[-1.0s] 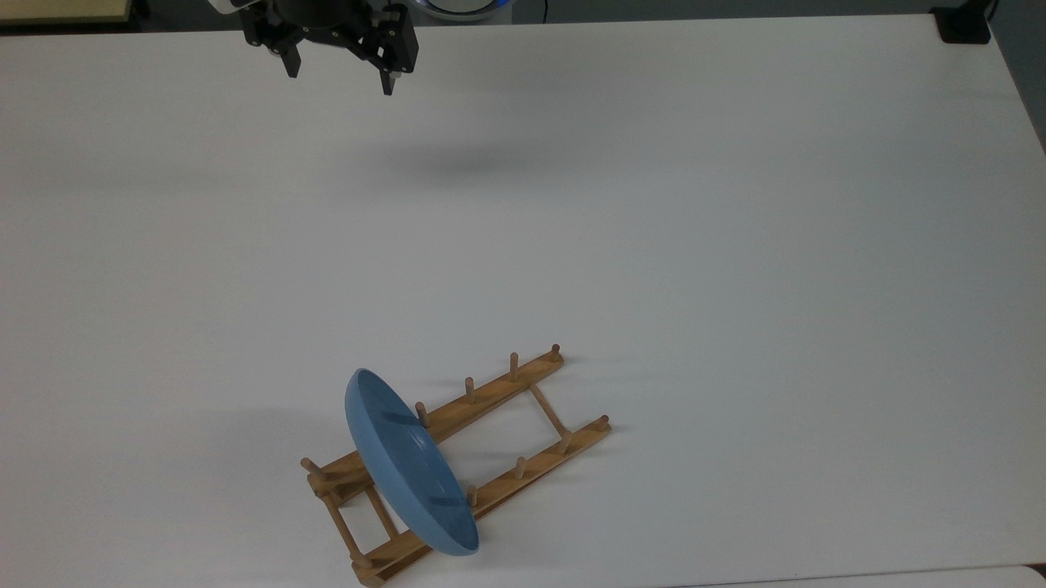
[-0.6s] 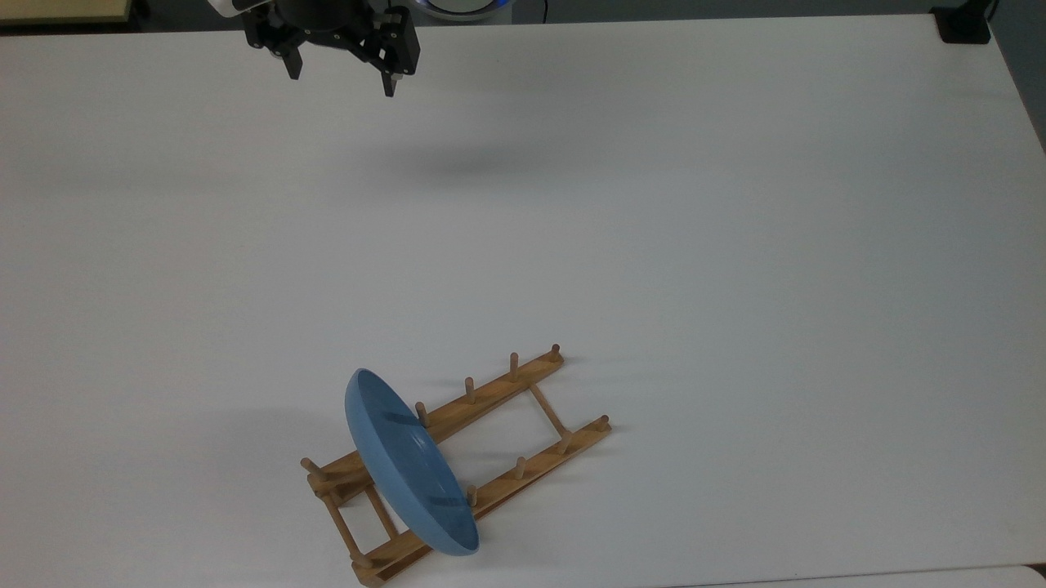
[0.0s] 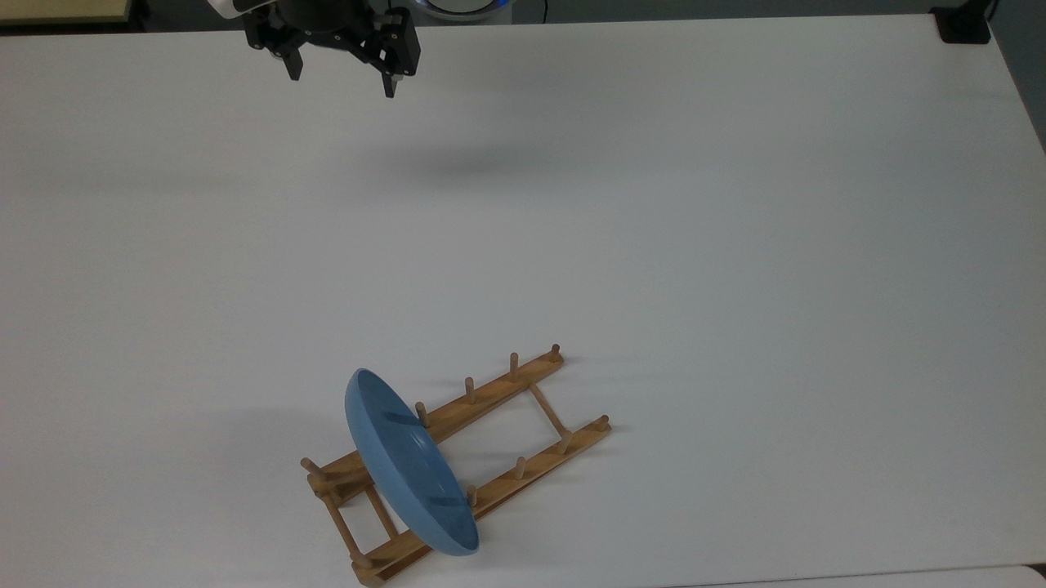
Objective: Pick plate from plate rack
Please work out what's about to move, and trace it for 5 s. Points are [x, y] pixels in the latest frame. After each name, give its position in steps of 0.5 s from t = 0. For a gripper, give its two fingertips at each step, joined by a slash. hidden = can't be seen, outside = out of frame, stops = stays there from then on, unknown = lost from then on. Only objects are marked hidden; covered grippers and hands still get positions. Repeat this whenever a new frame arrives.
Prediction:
blue plate: [412, 462] [412, 462] [412, 462] [412, 462] [412, 462] [412, 462] [412, 462] [411, 461] [393, 466] [364, 459] [336, 425]
wooden plate rack: [454, 466] [454, 466] [454, 466] [454, 466] [454, 466] [454, 466] [454, 466] [454, 466] [444, 473] [437, 477] [436, 477]
gripper: [303, 73]/[389, 89] [298, 75]/[385, 91] [288, 71]/[380, 85] [269, 138]/[380, 158] [278, 270]/[373, 294] [297, 364]/[379, 382] [333, 403]/[401, 420] [321, 409]/[357, 419] [325, 413]/[332, 415] [289, 389]/[297, 392] [237, 321]/[245, 325]

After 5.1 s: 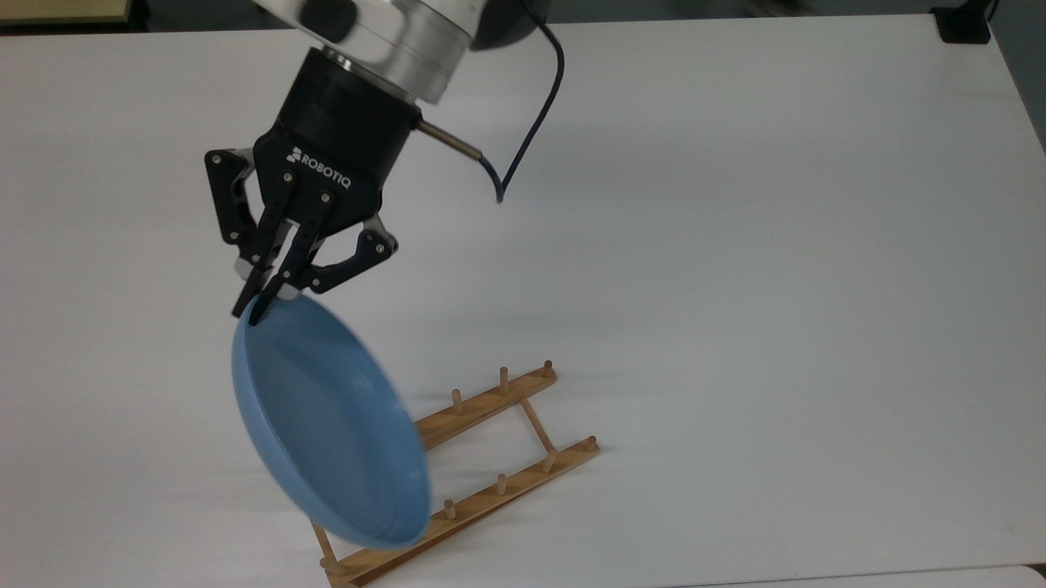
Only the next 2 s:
blue plate: [332, 420] [429, 341] [496, 243] [459, 232] [427, 227]
gripper: [243, 316]/[251, 320] [359, 280]/[364, 282] [422, 204]/[427, 204] [385, 222]/[389, 222] [339, 226]/[362, 224]

